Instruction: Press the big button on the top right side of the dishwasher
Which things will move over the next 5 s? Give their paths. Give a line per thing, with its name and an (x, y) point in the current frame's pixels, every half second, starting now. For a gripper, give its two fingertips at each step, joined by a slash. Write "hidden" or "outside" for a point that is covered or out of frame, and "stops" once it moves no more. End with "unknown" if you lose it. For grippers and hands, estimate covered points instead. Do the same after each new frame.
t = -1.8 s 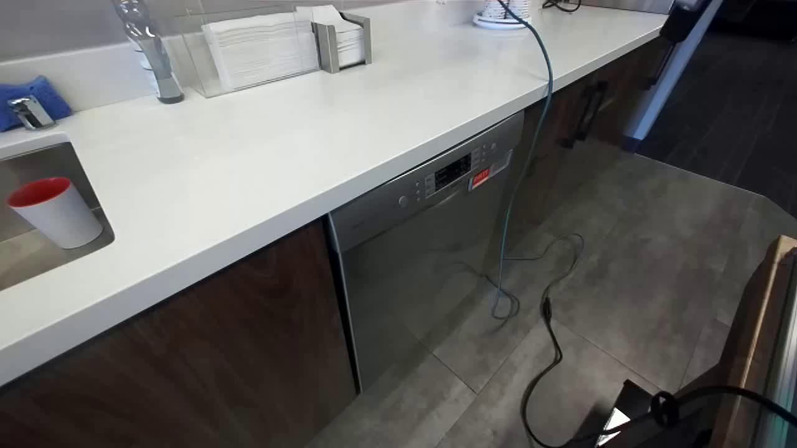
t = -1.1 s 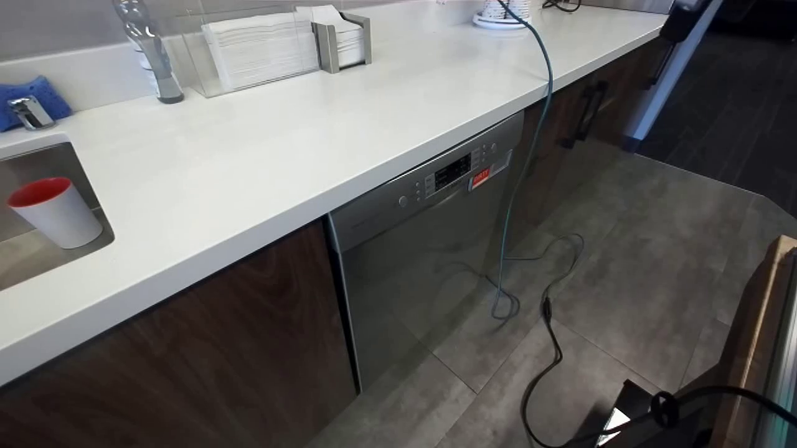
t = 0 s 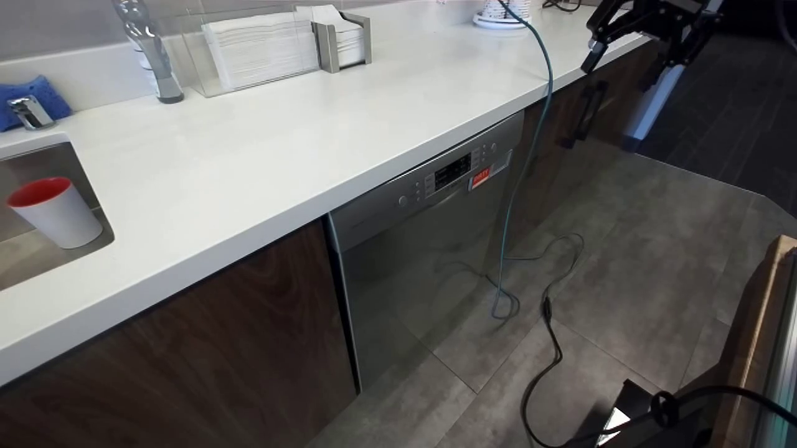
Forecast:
gripper: (637, 89)/(587, 72) (609, 117)/(565, 96) (607, 117)/(565, 94) (579, 122)/(545, 90) (558, 145)/(530, 114) (538, 153)/(526, 138) (518, 149)/(518, 148) (506, 147)/(506, 147) (500, 149)/(500, 149) stops

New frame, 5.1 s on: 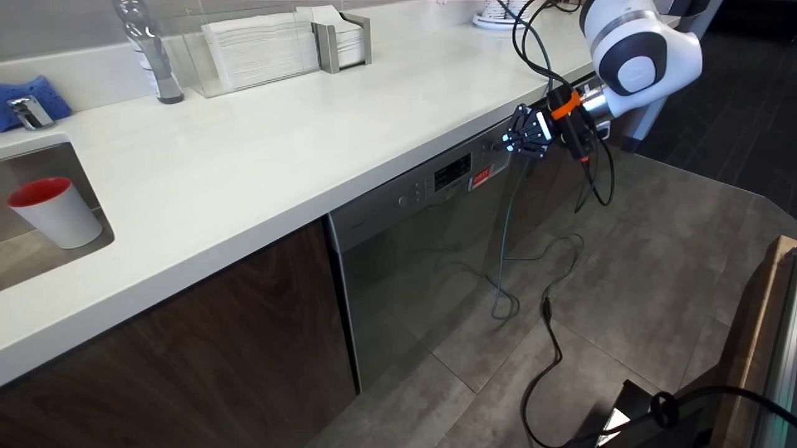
gripper: (496, 149)/(496, 149) (496, 150)/(496, 149) (496, 150)/(496, 149) (496, 150)/(496, 149) (496, 149)/(496, 149) (496, 149)/(496, 149) (496, 149)/(496, 149) (496, 149)/(496, 149) (503, 142)/(503, 142) (512, 143)/(509, 135) (535, 155)/(520, 132)

